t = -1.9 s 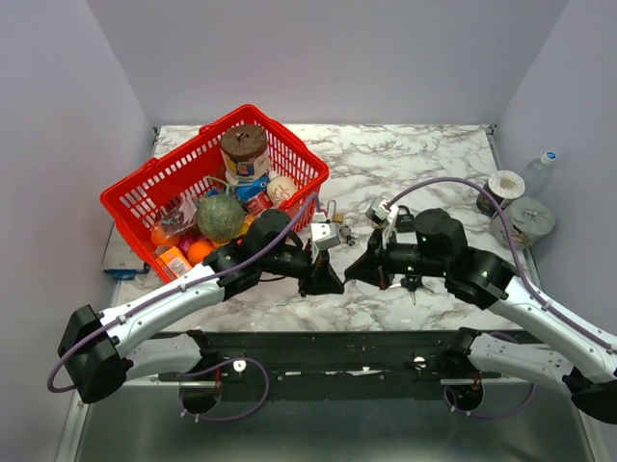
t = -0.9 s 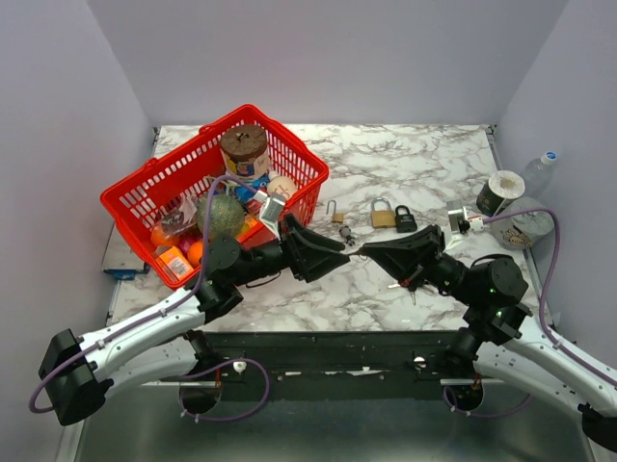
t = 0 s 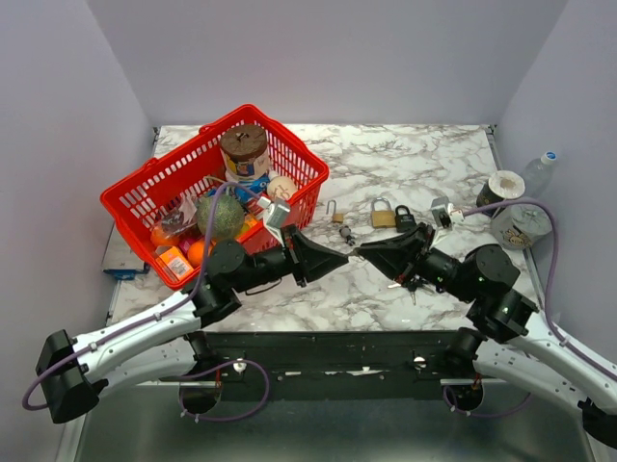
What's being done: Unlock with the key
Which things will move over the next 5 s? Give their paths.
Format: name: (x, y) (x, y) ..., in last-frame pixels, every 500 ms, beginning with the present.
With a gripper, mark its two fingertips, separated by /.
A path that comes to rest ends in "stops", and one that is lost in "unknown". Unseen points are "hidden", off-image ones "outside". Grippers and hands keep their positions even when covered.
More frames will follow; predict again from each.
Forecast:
small silver key: (352, 254) (344, 286) (338, 310) (337, 313) (337, 313) (336, 312) (340, 302) (381, 250) (428, 202) stops
robot's left gripper: (348, 257)/(348, 257) (340, 292)/(340, 292) (331, 310)/(331, 310) (330, 312)/(330, 312) (331, 312)/(331, 312) (332, 312)/(332, 312) (333, 299)/(335, 316) (361, 252)/(376, 275) (374, 224)/(400, 232) (356, 227)/(381, 231) (361, 220)/(386, 224)
robot's right gripper: (360, 247)/(362, 244) (361, 273)/(367, 261) (349, 305)/(351, 295) (344, 312)/(345, 304) (341, 314)/(341, 309) (340, 313)/(340, 310) (339, 308)/(339, 308) (393, 235)/(393, 235) (433, 203)/(433, 203) stops

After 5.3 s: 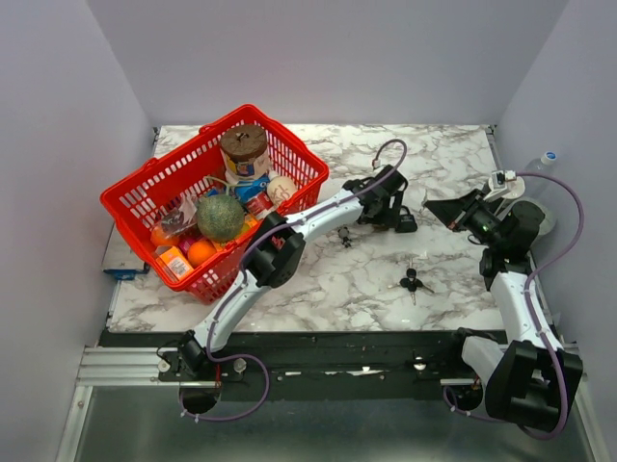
small silver key: (424, 198) (423, 200) (423, 200) (423, 200) (424, 200) (420, 204) (417, 207) (416, 210) (418, 211) stops
robot's left gripper: (364, 220)/(389, 224) (373, 219)/(397, 223) (371, 221)/(380, 223) (364, 231)/(386, 237) (375, 223)/(400, 228) (376, 220)/(399, 224) (374, 220)/(395, 225) (355, 236)/(378, 241) (355, 236)/(380, 242) (360, 236)/(381, 242) (357, 242)/(377, 249)
robot's right gripper: (427, 203)/(427, 203) (426, 203)/(426, 203) (426, 204)/(426, 204) (425, 204)/(425, 204) (426, 204)/(426, 204) (426, 204)/(426, 204) (425, 206)/(425, 206) (418, 213)/(418, 213) (422, 211)/(422, 211) (421, 211)/(421, 211) (424, 216)/(424, 216)

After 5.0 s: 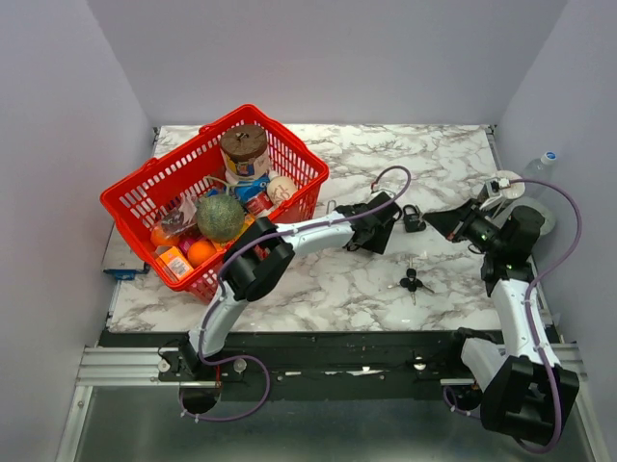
small silver key: (421, 214) (395, 237) (381, 263) (369, 267) (371, 257) (370, 255) stops
robot's right gripper: (425, 215)/(425, 215) (395, 245)/(395, 245) (385, 263)/(385, 263) (370, 265)/(370, 265) (375, 258)/(375, 258) (374, 256)/(374, 256) stops

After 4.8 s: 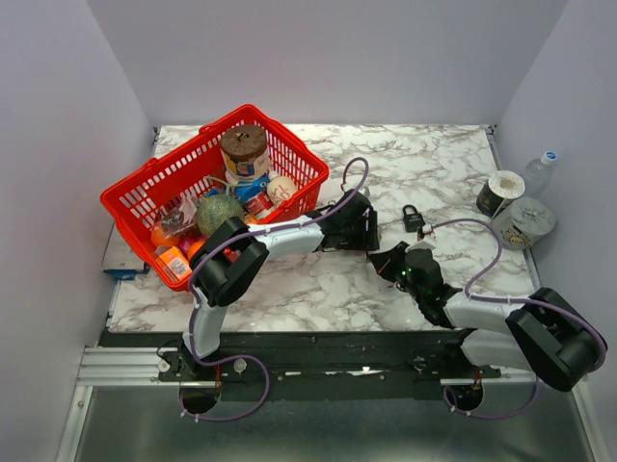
robot's left gripper: (358, 246)/(378, 246) (357, 244)/(376, 245) (356, 243)/(376, 244) (357, 242)/(377, 243) (357, 243)/(376, 243) (357, 243)/(376, 242) (359, 244)/(378, 241) (364, 250)/(384, 250) (361, 242)/(381, 245) (359, 232)/(386, 241) (341, 223)/(366, 237)
robot's right gripper: (372, 255)/(372, 255) (369, 254)/(369, 254) (367, 252)/(367, 252) (368, 250)/(368, 250) (369, 250)/(369, 250) (367, 247)/(367, 247) (370, 245)/(370, 245) (378, 254)/(378, 254) (386, 247)/(386, 247) (388, 261)/(389, 261) (376, 259)/(386, 261)

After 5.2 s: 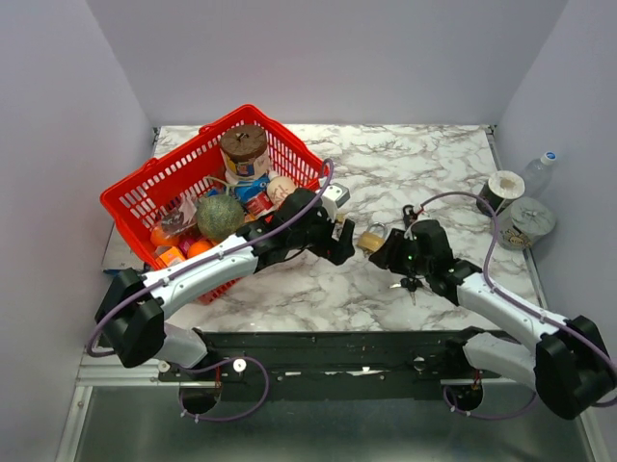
small silver key: (366, 254) (365, 254) (364, 253) (363, 254) (363, 253) hidden hidden (358, 242) (358, 241) hidden hidden
robot's left gripper: (330, 235)/(354, 250) (330, 227)/(354, 243) (327, 224)/(352, 240) (326, 223)/(351, 239) (325, 222)/(350, 238) (336, 221)/(356, 241) (351, 231)/(362, 256) (359, 239)/(365, 259) (363, 246)/(364, 250) (363, 250)/(363, 250) (364, 266)/(364, 266)
robot's right gripper: (370, 257)/(380, 260) (360, 243)/(369, 247) (363, 246)/(373, 251) (362, 250)/(371, 254) (368, 250)/(368, 250) (359, 232)/(359, 232) (364, 224)/(364, 224) (361, 226)/(361, 226) (360, 224)/(360, 224) (362, 228)/(362, 228) (365, 243)/(371, 238)

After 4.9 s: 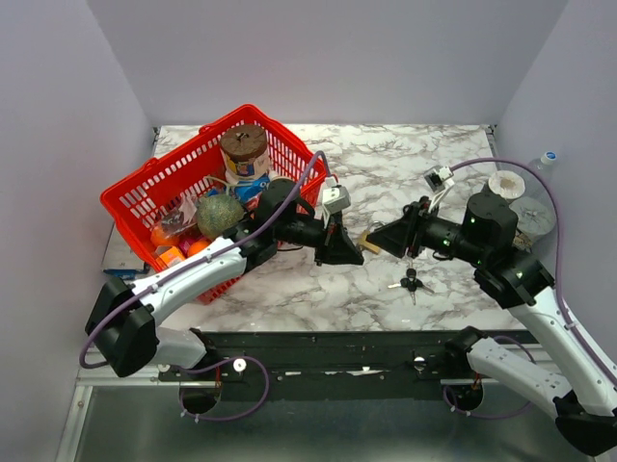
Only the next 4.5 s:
small silver key: hidden hidden hidden hidden (373, 218) (369, 225) (367, 233) (365, 234) (364, 230) (362, 229)
robot's left gripper: (364, 261)/(364, 261) (362, 271)/(362, 271) (361, 273)/(361, 273) (351, 237)/(360, 252) (346, 234)/(357, 214) (353, 230)/(359, 201) (363, 222)/(365, 207) (366, 230)/(370, 211) (367, 228)/(369, 219) (369, 224)/(369, 224)
robot's right gripper: (367, 237)/(373, 233) (358, 253)/(361, 250) (358, 258)/(358, 258) (376, 236)/(376, 236) (375, 218)/(375, 218) (370, 227)/(370, 227) (365, 235)/(365, 235) (370, 236)/(370, 236) (361, 233)/(361, 233) (359, 234)/(359, 233)

